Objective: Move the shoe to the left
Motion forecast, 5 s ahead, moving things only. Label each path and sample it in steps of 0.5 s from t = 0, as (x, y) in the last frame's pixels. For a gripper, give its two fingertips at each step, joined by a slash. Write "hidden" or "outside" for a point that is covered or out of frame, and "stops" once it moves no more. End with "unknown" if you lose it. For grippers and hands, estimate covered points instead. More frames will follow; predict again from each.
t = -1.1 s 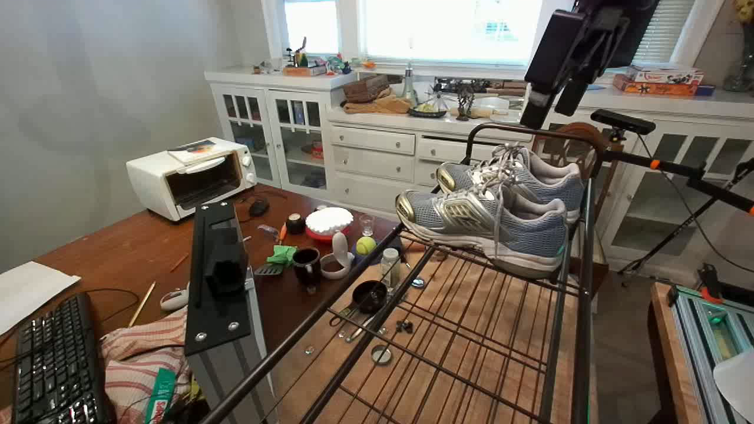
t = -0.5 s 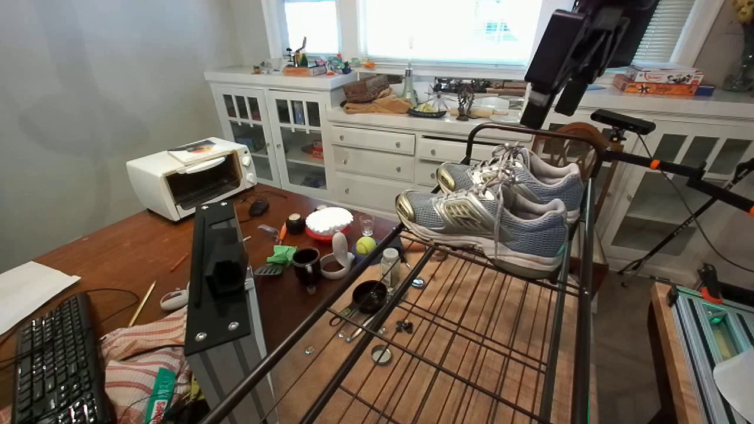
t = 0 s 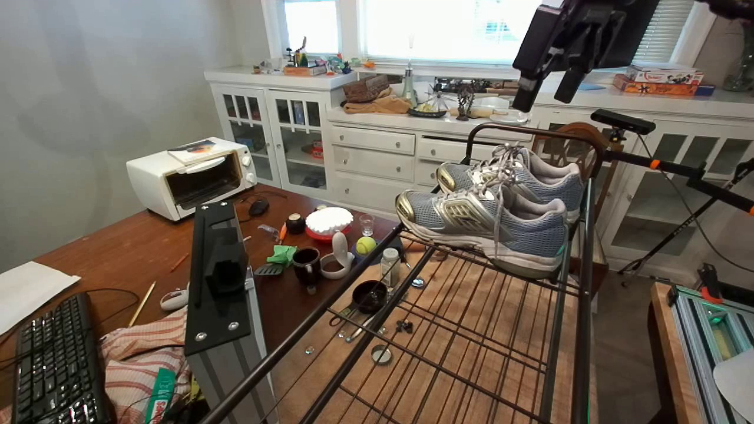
gripper: (560, 101)/(522, 111) (547, 97)/(525, 108) (532, 122)/(515, 138) (527, 146)/(504, 163) (534, 149)/(509, 167) (556, 145)/(530, 165) (559, 146)/(536, 165) (544, 150)/(523, 167) (540, 158)/(525, 177) (529, 166)/(519, 183) (524, 169)/(519, 177)

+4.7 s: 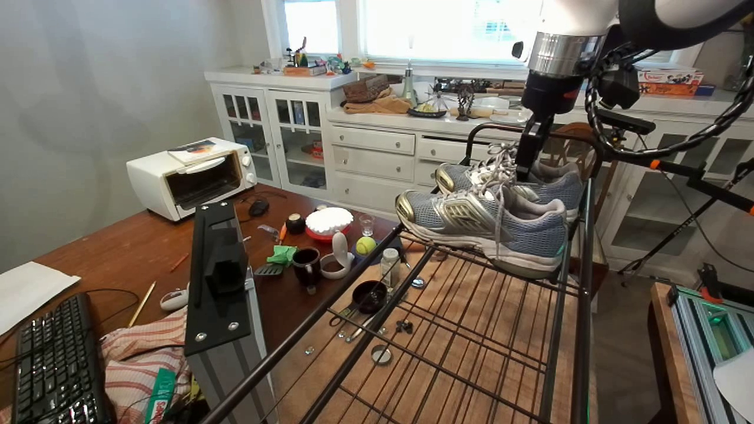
grey and silver running shoe: (512, 186) (509, 176) (500, 148) (474, 118) (455, 126) (446, 157) (464, 188) (484, 218) (480, 229) (486, 261) (490, 275)
gripper: (527, 167)/(520, 181) (523, 167)/(519, 174) (516, 132)/(512, 139) (497, 83)/(493, 89) (465, 96)/(460, 103) (461, 124)/(454, 132) (471, 161)/(464, 171) (495, 184)/(489, 194) (499, 196)/(495, 206) (492, 200)/(487, 216) (497, 183)/(487, 213)

